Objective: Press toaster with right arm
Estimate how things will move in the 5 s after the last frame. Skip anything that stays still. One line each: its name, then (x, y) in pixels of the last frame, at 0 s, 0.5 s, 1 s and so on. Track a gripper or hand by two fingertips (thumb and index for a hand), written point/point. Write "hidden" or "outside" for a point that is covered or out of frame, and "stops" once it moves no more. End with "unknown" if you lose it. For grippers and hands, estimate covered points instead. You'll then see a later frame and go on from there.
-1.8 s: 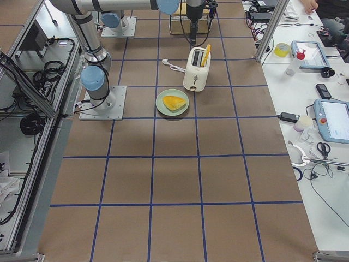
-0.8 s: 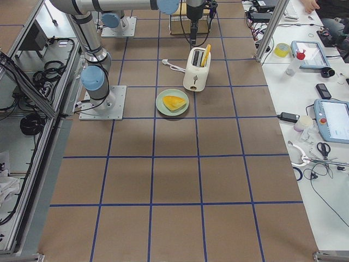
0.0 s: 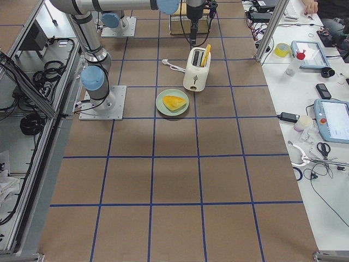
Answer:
bystander's hand: (315, 11)/(306, 14) (323, 14)/(316, 17) (331, 16)/(325, 20) (340, 18)/(335, 23) (338, 20)/(333, 24) outside outside outside outside outside (309, 12)/(304, 16)
robot's right gripper: (195, 33)/(194, 44) (195, 38)/(196, 48) (198, 46)/(199, 60) (201, 56)/(200, 71) (202, 63)/(201, 72) (200, 76)/(200, 76) (197, 75)/(197, 75) (200, 75)/(200, 76) (201, 74)/(201, 74) (200, 75)/(200, 75) (197, 75)/(197, 76)

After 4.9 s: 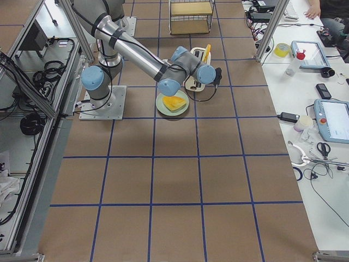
robot's right gripper: (198, 75)/(198, 75) (195, 77)/(195, 77) (196, 78)/(196, 78) (195, 81)/(195, 81) (194, 84)/(194, 84) (196, 81)/(196, 82) (198, 76)/(197, 78) (200, 66)/(198, 74) (200, 50)/(196, 65) (199, 37)/(196, 49) (198, 30)/(196, 41)

